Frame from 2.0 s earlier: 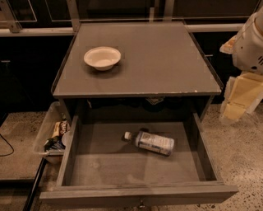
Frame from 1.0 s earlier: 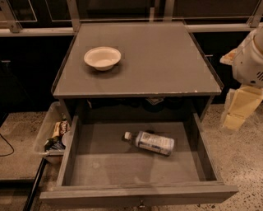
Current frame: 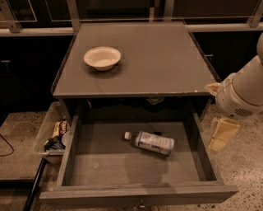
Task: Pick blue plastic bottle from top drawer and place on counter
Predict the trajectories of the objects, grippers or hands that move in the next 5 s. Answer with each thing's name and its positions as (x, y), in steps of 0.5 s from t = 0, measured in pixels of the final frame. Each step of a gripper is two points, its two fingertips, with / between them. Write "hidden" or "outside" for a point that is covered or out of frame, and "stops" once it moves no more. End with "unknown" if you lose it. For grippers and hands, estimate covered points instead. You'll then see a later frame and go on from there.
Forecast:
clear plastic bottle with blue label: (150, 142) (150, 142) (150, 142) (150, 142) (150, 142) (150, 142) (150, 142) (150, 141) (149, 140) (150, 136) (156, 126)
robot gripper with yellow fingers: (205, 88)/(212, 152) (194, 101)/(197, 161) (182, 114)/(180, 169) (170, 121)/(168, 171) (162, 125)/(158, 173) (158, 127)/(155, 170) (156, 129)/(152, 165) (156, 130)/(152, 159) (156, 131)/(151, 154) (157, 128)/(153, 147) (164, 117)/(161, 139)

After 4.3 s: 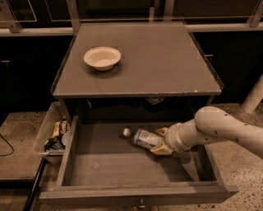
clear plastic bottle with blue label: (148, 140) (154, 130) (160, 120) (165, 109) (166, 98) (165, 93) (158, 79) (153, 62) (156, 58) stops
robot gripper with yellow fingers: (155, 131)/(151, 150) (162, 121)/(159, 142) (168, 110)/(167, 133) (174, 99)/(173, 123) (176, 87)/(175, 113) (173, 81)/(173, 107) (167, 67)/(169, 92) (162, 52)/(164, 75) (164, 50)/(163, 70) (165, 52)/(162, 70) (164, 53)/(160, 70)

